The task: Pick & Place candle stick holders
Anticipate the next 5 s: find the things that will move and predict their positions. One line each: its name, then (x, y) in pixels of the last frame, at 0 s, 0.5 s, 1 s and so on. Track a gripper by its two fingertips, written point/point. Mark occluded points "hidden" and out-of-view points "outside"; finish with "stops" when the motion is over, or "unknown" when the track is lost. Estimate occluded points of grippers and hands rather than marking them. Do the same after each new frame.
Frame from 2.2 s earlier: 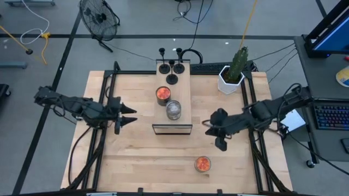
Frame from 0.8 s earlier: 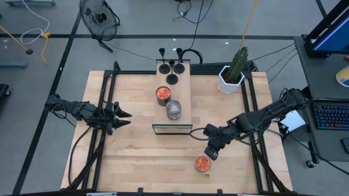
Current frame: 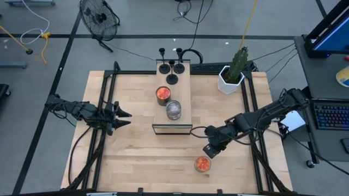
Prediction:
glass jar with orange candles: (203, 164) (203, 164) (203, 164) (203, 164) (204, 164) (204, 163) (205, 162) (202, 163) (199, 157) (207, 122) (204, 99)
robot's right gripper: (210, 155)/(210, 154) (210, 157)/(214, 154) (208, 159)/(213, 157) (208, 159)/(212, 157) (208, 161)/(213, 159) (208, 161)/(213, 159) (209, 159)/(211, 159) (210, 159)/(210, 159) (206, 151)/(206, 151) (214, 116)/(214, 116) (211, 91)/(211, 91)

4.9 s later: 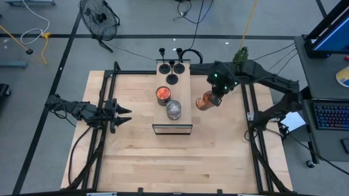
glass jar with orange candles: (206, 101) (198, 90) (189, 88) (186, 92) (184, 94) (183, 96) (183, 97) (183, 97) (183, 97) (183, 97) (178, 97)
robot's right gripper: (212, 94)/(212, 94) (203, 83)/(203, 83) (192, 80)/(192, 80) (189, 84)/(189, 84) (186, 86)/(186, 86) (185, 88)/(185, 88) (182, 88)/(182, 87) (181, 84)/(181, 82) (195, 85)/(195, 85) (194, 94)/(194, 94) (188, 96)/(188, 96)

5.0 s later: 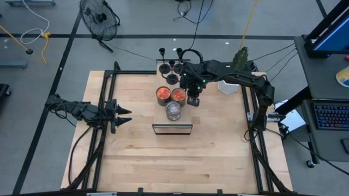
robot's left gripper: (132, 113)/(132, 119) (132, 113)/(132, 119) (132, 116)/(131, 123) (131, 116)/(128, 123) (128, 114)/(126, 123) (131, 118)/(128, 126) (131, 118)/(129, 126) (131, 118)/(129, 126) (131, 118)/(129, 126) (133, 117)/(131, 125) (135, 118)/(133, 126)
robot's right gripper: (188, 96)/(188, 96) (194, 91)/(194, 91) (205, 78)/(205, 78) (215, 84)/(215, 84) (220, 88)/(220, 88) (217, 93)/(217, 93) (216, 100)/(216, 100) (222, 99)/(222, 99) (223, 101)/(223, 101) (222, 104)/(222, 104) (220, 103)/(220, 103)

